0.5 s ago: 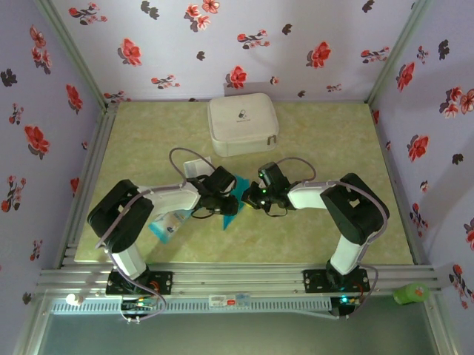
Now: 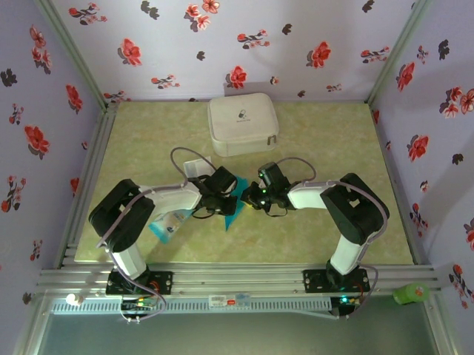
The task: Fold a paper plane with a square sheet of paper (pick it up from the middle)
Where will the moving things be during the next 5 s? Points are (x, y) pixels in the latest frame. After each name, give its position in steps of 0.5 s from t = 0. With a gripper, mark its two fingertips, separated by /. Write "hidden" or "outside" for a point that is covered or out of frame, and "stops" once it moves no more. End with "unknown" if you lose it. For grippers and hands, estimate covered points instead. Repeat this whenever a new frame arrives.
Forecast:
robot's left gripper: (231, 209)/(233, 210) (230, 206)/(231, 206) (229, 206)/(233, 207) (229, 206)/(237, 206) (230, 206)/(238, 205) (229, 206)/(237, 204) (229, 202)/(239, 200) (213, 187)/(224, 184) (141, 186)/(168, 179) (120, 176)/(146, 170) (128, 169)/(153, 166)
robot's right gripper: (242, 200)/(244, 201) (256, 186)/(263, 191) (271, 193)/(278, 198) (271, 192)/(278, 198) (272, 193)/(280, 199) (273, 193)/(280, 198) (275, 193)/(283, 198) (285, 190)/(294, 194) (312, 168)/(335, 173) (317, 169)/(339, 171) (325, 162)/(349, 168)

